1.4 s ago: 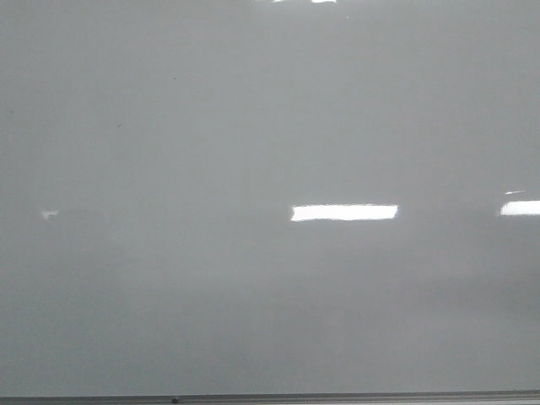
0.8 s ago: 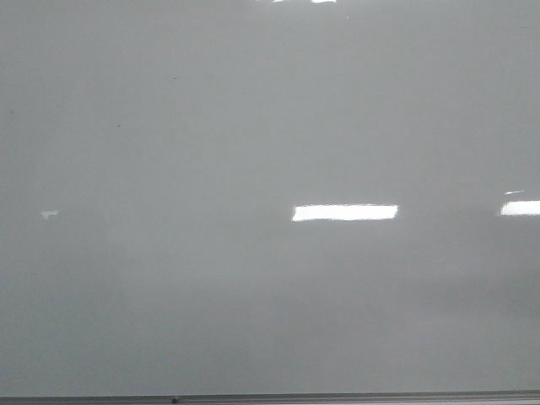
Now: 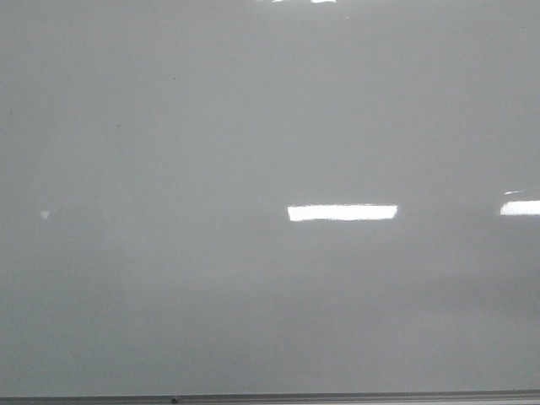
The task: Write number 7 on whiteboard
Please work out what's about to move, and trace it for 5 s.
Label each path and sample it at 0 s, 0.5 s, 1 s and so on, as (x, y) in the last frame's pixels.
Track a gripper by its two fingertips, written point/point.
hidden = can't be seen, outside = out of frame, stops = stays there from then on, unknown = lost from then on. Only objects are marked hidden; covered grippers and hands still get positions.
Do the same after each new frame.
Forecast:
black whiteboard marker with taped red piece: hidden hidden hidden hidden hidden hidden hidden hidden (112, 64) (150, 63) (158, 66)
left gripper: outside outside outside outside outside outside outside outside (111, 139)/(125, 105) (150, 148)/(166, 110) (164, 147)/(182, 107)
right gripper: outside outside outside outside outside outside outside outside outside (300, 46)/(263, 24) (244, 42)/(211, 22)

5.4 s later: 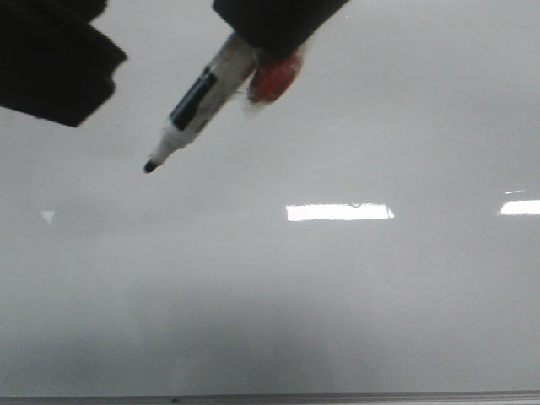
black whiteboard marker with taped red piece: (225, 75) (272, 4) (223, 88) (269, 108) (278, 137) (248, 113) (211, 71) (162, 49) (130, 45) (111, 57) (39, 108)
left gripper: (96, 105)/(116, 57) outside outside outside outside outside outside (125, 127)/(145, 76) (124, 120)/(143, 73) (110, 125)/(127, 82) (20, 169)/(36, 138)
right gripper: (268, 52)/(229, 19) outside (214, 105)/(203, 88) (273, 103)/(262, 86) (282, 134)/(271, 117) (268, 101)/(250, 84) (253, 47)/(226, 30) (215, 21)/(188, 4) (187, 17)/(163, 1) (181, 15)/(156, 0) outside

